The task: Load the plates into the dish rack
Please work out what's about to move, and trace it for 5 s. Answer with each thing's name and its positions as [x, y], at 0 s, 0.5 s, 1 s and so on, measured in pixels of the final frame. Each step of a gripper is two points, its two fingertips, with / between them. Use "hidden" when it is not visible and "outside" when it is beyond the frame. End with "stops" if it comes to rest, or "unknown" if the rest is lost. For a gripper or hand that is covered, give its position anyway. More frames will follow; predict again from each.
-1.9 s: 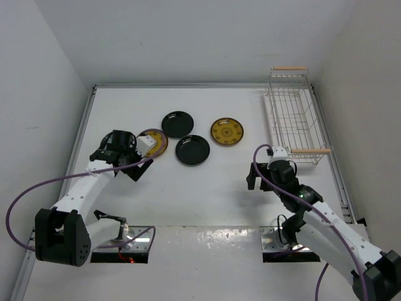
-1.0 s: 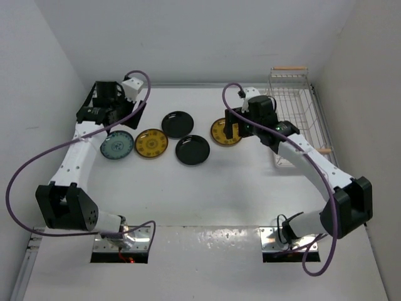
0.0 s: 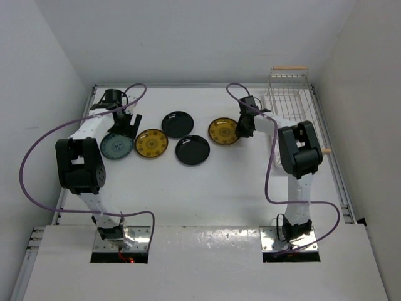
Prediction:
yellow patterned plate: [224, 131] [233, 113] [266, 92] hidden hidden hidden hidden hidden [309, 135] stops
robot's left gripper: [114, 132]/[134, 138] [115, 132]/[134, 137] [116, 132]/[135, 137] [117, 132]/[136, 137] [116, 133]/[135, 138] [116, 133]/[135, 138] [116, 133]/[135, 138] [107, 143]/[125, 146] [93, 144]/[112, 143] [91, 150]/[104, 148] [103, 147]/[103, 147]
robot's right gripper: [239, 135]/[241, 135] [245, 119]/[246, 119] [279, 89]/[280, 89] [333, 88]/[334, 88] [326, 112]/[326, 111] [320, 124]/[321, 124] [309, 131]/[327, 125] [292, 111]/[315, 103] [255, 127]/[277, 118] [244, 132]/[265, 121] [241, 135]/[261, 124]

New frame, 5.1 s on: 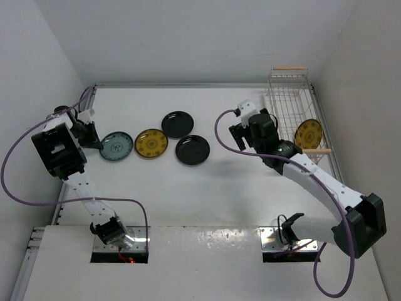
blue patterned plate: [116, 146] [135, 117] [177, 127] [180, 127] [250, 90] hidden [304, 129] [304, 134] stops
robot's left gripper: [104, 147]/[104, 147] [114, 110]/[114, 110] [163, 114]/[163, 114] [165, 113]/[170, 118] [132, 107]/[151, 114] [126, 112]/[146, 119] [122, 121]/[142, 127] [122, 120]/[142, 127] [122, 120]/[142, 127] [122, 121]/[142, 127] [120, 123]/[140, 129]
robot's right gripper: [241, 135]/[261, 124] [220, 142]/[236, 132] [193, 125]/[209, 118] [192, 126]/[193, 126] [264, 93]/[265, 93] [323, 117]/[324, 117] [316, 127]/[317, 127] [314, 134]/[315, 134] [302, 135]/[320, 133] [232, 118]/[250, 115] [202, 142]/[208, 143]

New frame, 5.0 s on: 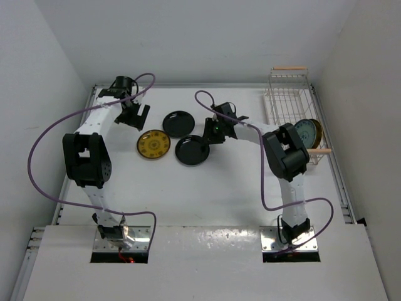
black plate: [192, 150] [188, 151] [206, 132] [280, 91] [305, 125] [303, 130] [303, 131] [299, 130] [299, 132] stops
robot's right gripper: [202, 142]/[208, 143] [201, 148]/[203, 148] [218, 135]/[219, 135] [304, 91]/[304, 91] [321, 120]/[322, 120] [317, 127]/[318, 127] [316, 128]/[316, 128] [315, 125]/[316, 125] [311, 129]/[311, 129] [294, 132]/[314, 126] [234, 98]/[243, 96]

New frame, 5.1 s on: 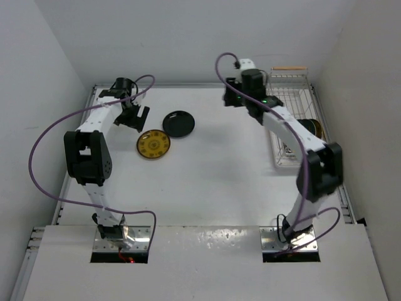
black plate: [179, 124] [179, 124] [174, 123] [191, 113] [274, 79] [291, 118] [290, 130] [289, 133] [291, 135] stops
yellow patterned plate: [154, 144] [154, 144] [152, 145] [152, 145] [152, 145] [152, 145] [152, 145] [152, 145] [149, 146] [161, 151] [179, 143]
robot's left gripper: [120, 125]/[140, 131] [115, 130]/[135, 136] [116, 130]/[135, 136] [115, 130]/[135, 136] [116, 131]/[135, 136] [116, 131]/[135, 136] [115, 131]/[134, 136] [116, 131]/[135, 136] [129, 146]/[143, 149] [148, 152]/[148, 152] [171, 129]/[171, 129]
robot's right gripper: [225, 98]/[236, 96] [192, 121]/[201, 124] [188, 127]/[189, 128] [204, 117]/[205, 117] [293, 78]/[293, 78] [310, 119]/[311, 119] [307, 129]/[307, 129] [297, 133]/[308, 131] [294, 126]/[312, 122] [284, 120]/[304, 116] [199, 135]/[212, 128]

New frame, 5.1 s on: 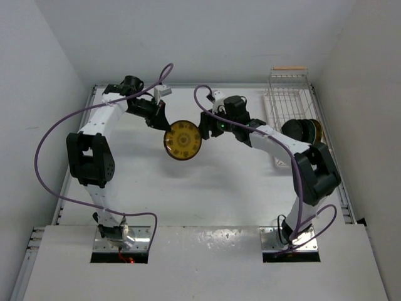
yellow patterned plate: [182, 140] [181, 138] [182, 134] [225, 114] [276, 91] hidden [283, 134] [284, 137] stops
robot's left gripper: [172, 129]/[172, 129] [170, 128]/[170, 128] [170, 125]/[170, 125] [147, 118]/[161, 124] [133, 122]/[150, 126] [134, 123]/[150, 128] [133, 123]/[150, 128] [133, 123]/[150, 128] [130, 127]/[147, 132] [129, 141]/[146, 148] [123, 153]/[140, 161]
robot's right gripper: [195, 133]/[205, 128] [207, 121]/[218, 118] [193, 137]/[195, 136] [231, 108]/[231, 107] [298, 112]/[299, 112] [295, 135]/[296, 135] [291, 139]/[294, 139] [289, 129]/[301, 128] [299, 133]/[326, 141] [313, 174]/[332, 195] [312, 180]/[330, 201]

